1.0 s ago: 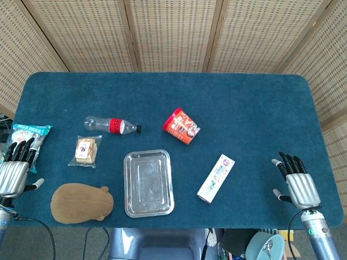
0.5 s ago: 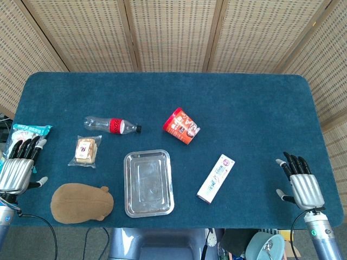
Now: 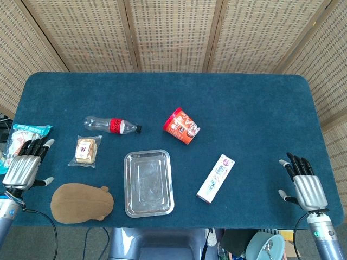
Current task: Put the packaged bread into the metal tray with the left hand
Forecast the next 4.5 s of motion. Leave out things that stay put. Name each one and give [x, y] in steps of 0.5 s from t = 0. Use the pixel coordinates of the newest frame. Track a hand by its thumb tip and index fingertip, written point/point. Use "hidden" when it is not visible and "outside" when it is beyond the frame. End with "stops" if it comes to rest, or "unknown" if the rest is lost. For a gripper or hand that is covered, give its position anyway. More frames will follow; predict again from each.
bread in clear packaging: [85, 151] [85, 151] [85, 151] [86, 151] [88, 150] [96, 148] [121, 150] [141, 159] [145, 167] [143, 167]
left robot hand: [53, 179]/[54, 140] [65, 172]/[67, 135] [72, 167]/[75, 132] [78, 165]/[81, 132] [85, 161]/[85, 136] [91, 160]/[97, 135] [114, 161]/[125, 136] [134, 169]/[147, 144] [134, 177]/[149, 147] [126, 172]/[141, 137]
right robot hand: [279, 191]/[280, 160] [285, 192]/[287, 162] [290, 193]/[292, 162] [291, 194]/[294, 163] [292, 194]/[296, 165] [292, 195]/[295, 165] [296, 197]/[300, 167] [298, 199]/[303, 168] stops

